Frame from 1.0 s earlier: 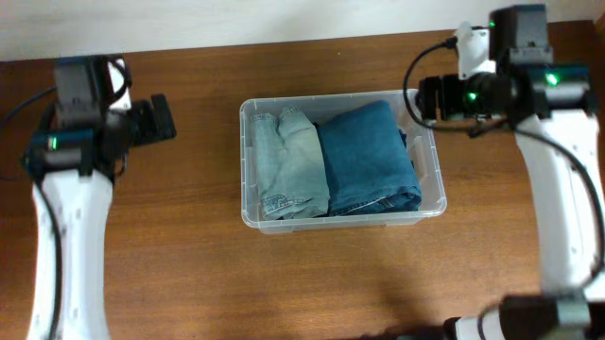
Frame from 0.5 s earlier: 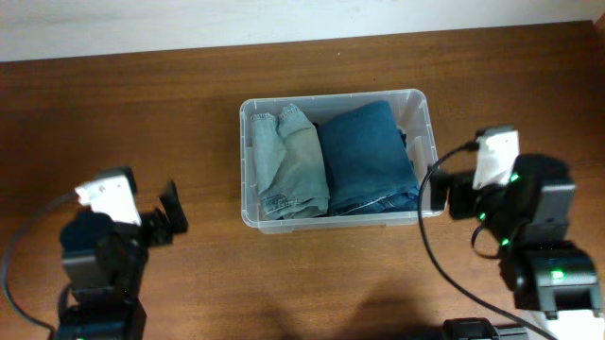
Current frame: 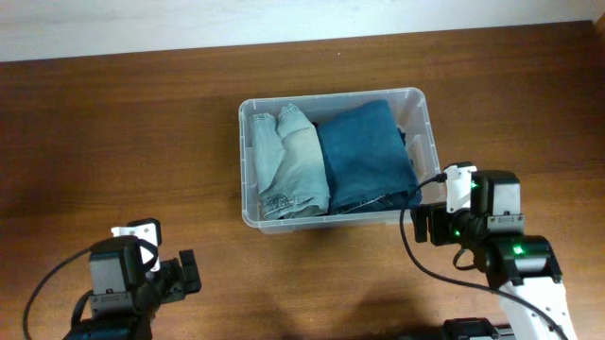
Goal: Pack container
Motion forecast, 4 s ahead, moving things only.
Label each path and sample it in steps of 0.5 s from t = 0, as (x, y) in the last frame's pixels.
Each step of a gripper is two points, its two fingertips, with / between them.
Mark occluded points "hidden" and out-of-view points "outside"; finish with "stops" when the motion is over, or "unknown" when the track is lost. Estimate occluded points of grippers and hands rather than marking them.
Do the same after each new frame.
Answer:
robot's left gripper: (139, 268)/(192, 257) (139, 269)/(192, 258) (140, 269)/(192, 259) (139, 269)/(192, 259) (139, 269)/(192, 259) (139, 269)/(192, 259) (137, 270)/(190, 259) (134, 220)/(190, 218) (146, 221)/(199, 223)
robot's right gripper: (416, 214)/(464, 209) (416, 222)/(463, 218) (434, 199)/(492, 192) (429, 198)/(485, 192) (420, 208)/(472, 200) stops

